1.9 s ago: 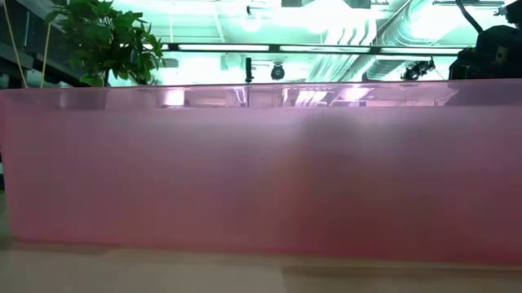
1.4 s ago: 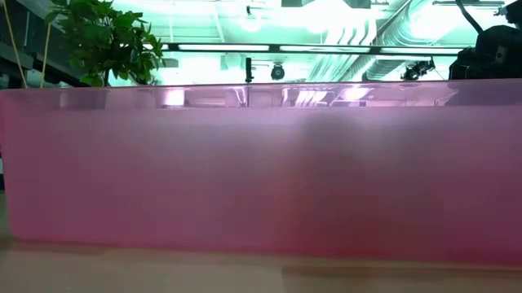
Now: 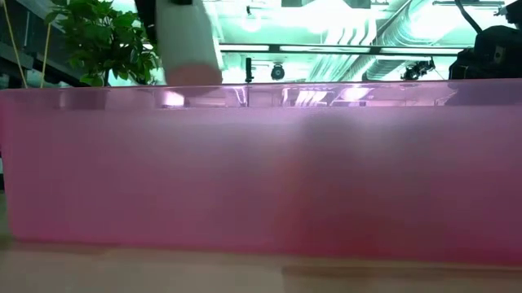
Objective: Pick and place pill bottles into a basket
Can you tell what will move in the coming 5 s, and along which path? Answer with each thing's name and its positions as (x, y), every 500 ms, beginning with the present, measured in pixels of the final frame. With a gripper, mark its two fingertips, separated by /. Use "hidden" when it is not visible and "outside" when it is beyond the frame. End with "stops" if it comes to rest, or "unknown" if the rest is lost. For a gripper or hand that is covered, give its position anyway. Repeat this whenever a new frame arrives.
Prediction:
white pill bottle: (188, 39) (189, 73) (191, 106) (193, 140) (211, 153) (229, 167) (244, 178) (246, 182) stops
left gripper: (183, 4)/(157, 46) (187, 44)/(165, 75) (192, 84)/(174, 104) (197, 124)/(183, 133) (215, 134)/(201, 142) (233, 143)/(219, 150) (250, 147)/(236, 152) (263, 124)/(249, 133) outside outside outside

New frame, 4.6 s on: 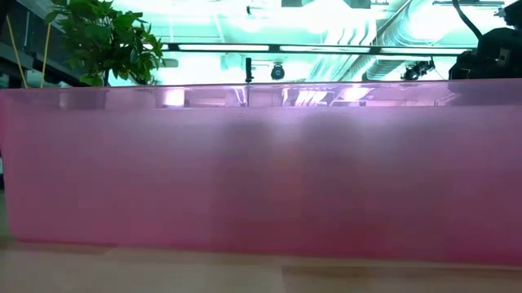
left gripper: outside outside outside outside outside (109, 33)/(88, 52) (130, 24)/(111, 65) (160, 75)/(137, 94) (152, 103)/(130, 107) (139, 73)/(135, 87) (126, 42)/(139, 67)
right gripper: (438, 120)/(433, 130) (439, 119)/(434, 129) (414, 99)/(415, 111) (407, 87)/(408, 99) (406, 77)/(405, 90) (405, 67)/(402, 81) (408, 57)/(403, 75) (417, 54)/(409, 70) (415, 57)/(407, 73) stops

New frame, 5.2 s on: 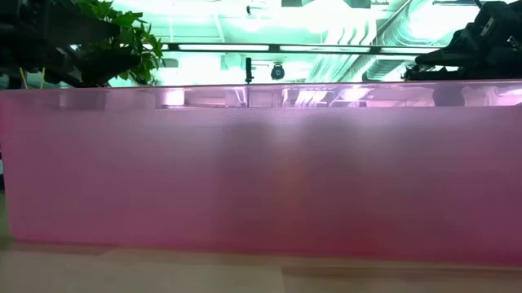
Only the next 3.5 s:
left gripper: (121, 30)/(141, 59) (116, 20)/(135, 50) (116, 19)/(135, 50) (115, 20)/(135, 51) (114, 21)/(134, 51) (113, 28)/(134, 59) (116, 46)/(136, 74) (119, 55)/(139, 81)
right gripper: (414, 60)/(405, 76) (417, 50)/(409, 66) (425, 21)/(414, 39) (420, 22)/(409, 40) (416, 38)/(406, 56) (413, 59)/(404, 74) (413, 74)/(403, 85) (412, 85)/(403, 95)

